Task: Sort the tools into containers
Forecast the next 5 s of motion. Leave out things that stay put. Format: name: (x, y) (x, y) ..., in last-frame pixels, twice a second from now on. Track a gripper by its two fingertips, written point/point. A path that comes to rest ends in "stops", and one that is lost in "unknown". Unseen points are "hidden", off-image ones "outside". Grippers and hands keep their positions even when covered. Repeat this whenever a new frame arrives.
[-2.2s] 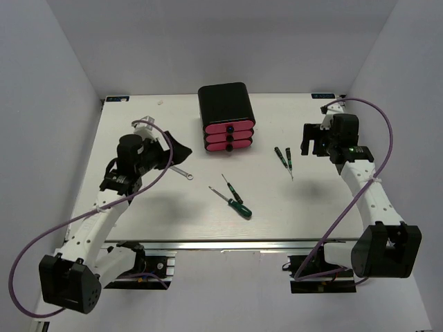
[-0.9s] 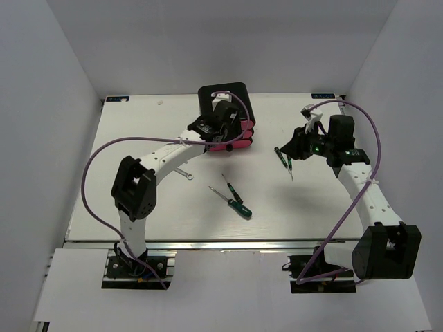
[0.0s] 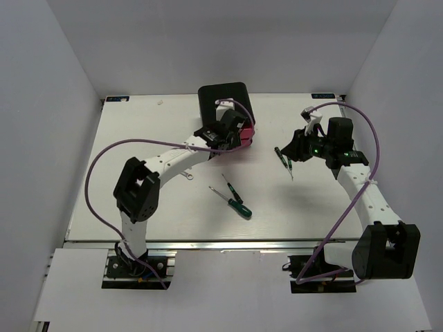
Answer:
first pink drawer with black knob: (230, 131) (231, 137) (231, 140) stops
small green-black screwdriver: (289, 163) (289, 163) (289, 163) (289, 162) (289, 162) (292, 163) (293, 164) (282, 155) (253, 140) (233, 140) hidden
robot's left gripper: (228, 140)/(236, 139) (225, 160)/(241, 158) (225, 159)/(235, 158) (187, 182)/(204, 177) (189, 186)/(206, 180) (207, 181)/(223, 175) (212, 179)/(228, 173) (221, 181)/(234, 177) (222, 181)/(236, 176) (229, 183)/(241, 179) (235, 192)/(245, 189)
robot's right gripper: (281, 151)/(286, 149) (281, 154)/(290, 151) (289, 158)/(297, 157) (288, 149)/(295, 148) (288, 151)/(292, 151) (288, 152)/(296, 152) (292, 157)/(295, 157) (285, 141)/(287, 140) (222, 136)/(223, 133) (219, 137)/(222, 126) (270, 121)/(278, 113)

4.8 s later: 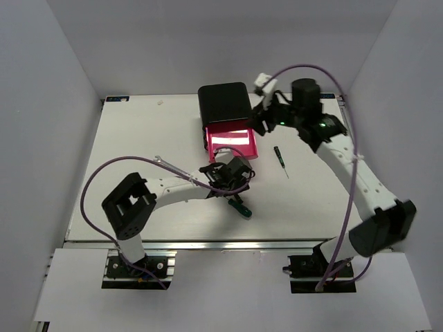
small green-black screwdriver: (233, 190) (233, 190) (238, 190) (240, 190) (242, 181) (243, 164) (231, 140) (233, 143) (232, 150) stops
robot's left gripper: (234, 189)/(246, 185) (233, 194)/(242, 191) (239, 193)/(244, 192) (240, 193)/(243, 192) (244, 191)/(247, 190) (260, 182)/(263, 182) (231, 140)/(233, 139) (235, 143)/(238, 143) (223, 141)/(235, 147) (193, 136)/(210, 136) (174, 175)/(189, 169)
robot's right gripper: (245, 123)/(252, 112) (275, 143)/(283, 136) (282, 147)/(291, 141) (284, 147)/(293, 141) (284, 152)/(293, 146) (292, 152)/(292, 151) (293, 157)/(293, 157) (291, 161)/(293, 161) (285, 165)/(294, 161) (278, 158)/(287, 154) (279, 151)/(279, 151)

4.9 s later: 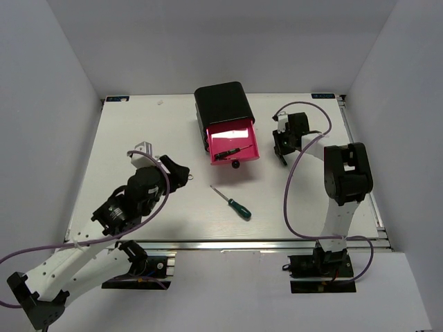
black drawer cabinet: (224, 115) (224, 115) (224, 115) (224, 115) (224, 115) (224, 115) (222, 110) (218, 106) stops
first pink drawer with black knob: (233, 143) (233, 143) (233, 143) (233, 143) (233, 143) (233, 143) (232, 136) (227, 126) (223, 117) stops
small green-black screwdriver: (229, 158) (229, 158) (229, 158) (229, 157) (230, 156) (230, 156) (230, 148) (226, 136) hidden hidden hidden
small green-black screwdriver: (232, 151) (232, 151) (232, 151) (232, 152) (232, 154) (232, 154) (231, 146) (227, 135) hidden hidden hidden
small green-black screwdriver: (282, 159) (283, 142) (252, 139) (234, 145) (233, 153) (233, 153) (233, 144) (228, 133) hidden hidden hidden
robot's left gripper: (173, 174)/(188, 168) (186, 178)/(199, 172) (188, 180)/(200, 174) stops
robot's right gripper: (277, 152)/(280, 151) (284, 142)/(286, 141) (233, 132)/(234, 130) (224, 133)/(226, 126) (245, 165)/(245, 165) (245, 167)/(245, 167) (241, 153)/(241, 153) (236, 139)/(236, 139) (228, 117)/(228, 117) (232, 120)/(232, 120) (237, 124)/(237, 124)

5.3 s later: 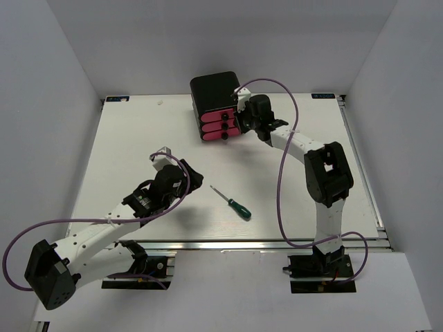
robot's left gripper: (188, 183)/(202, 176) (188, 183)/(202, 176) (188, 183)/(202, 176) (188, 183)/(201, 176) (187, 184)/(201, 177) (187, 185)/(200, 178) (186, 186)/(200, 179) (186, 186)/(200, 179) (185, 184)/(200, 177) (173, 183)/(185, 175) (168, 186)/(181, 175)
robot's right gripper: (234, 123)/(234, 123) (233, 114)/(233, 114) (229, 133)/(235, 129) (226, 130)/(235, 129) (223, 127)/(232, 128) (221, 126)/(227, 128) (222, 126)/(226, 128) (230, 141)/(234, 143) (229, 153)/(239, 154) (238, 188)/(242, 179) (242, 194)/(248, 181)

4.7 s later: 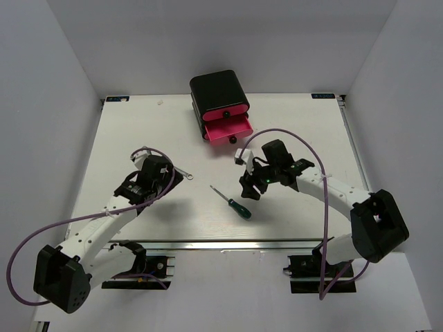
robot's right gripper: (241, 196)/(246, 183) (244, 178)/(251, 167) (243, 138)/(243, 122) (240, 140)/(236, 125) (239, 139)/(238, 136) (242, 146)/(242, 146) (245, 153)/(241, 141) (242, 143)/(242, 132) (239, 211)/(245, 197) (230, 208)/(238, 196) (234, 210)/(240, 203)

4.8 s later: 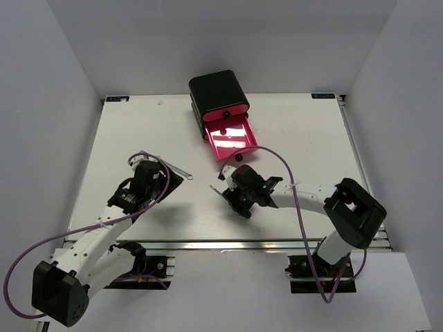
black drawer cabinet: (219, 104) (219, 104) (219, 104) (219, 104) (219, 104) (219, 104) (219, 104) (219, 104) (215, 100) (211, 96) (211, 96)
first pink drawer with black knob: (226, 112) (226, 112) (226, 112) (226, 112) (226, 112) (226, 112) (226, 112) (226, 111) (222, 107) (217, 103) (217, 103)
second pink drawer with black knob: (231, 138) (231, 138) (231, 138) (231, 138) (231, 138) (231, 138) (231, 138) (231, 138) (227, 133) (223, 129) (223, 129)
large green-handled screwdriver: (233, 203) (227, 193) (230, 162) (236, 137) (233, 139) (232, 140) (232, 140) (232, 139) (228, 134) (224, 131) (224, 131)
robot's right gripper: (234, 209)/(241, 200) (234, 209)/(238, 204) (230, 168)/(234, 162) (241, 141)/(245, 137) (234, 139)/(237, 135) (236, 137)/(236, 136) (256, 173)/(256, 173) (245, 155)/(245, 155) (241, 142)/(241, 142) (234, 134)/(241, 122) (240, 159)/(246, 155)

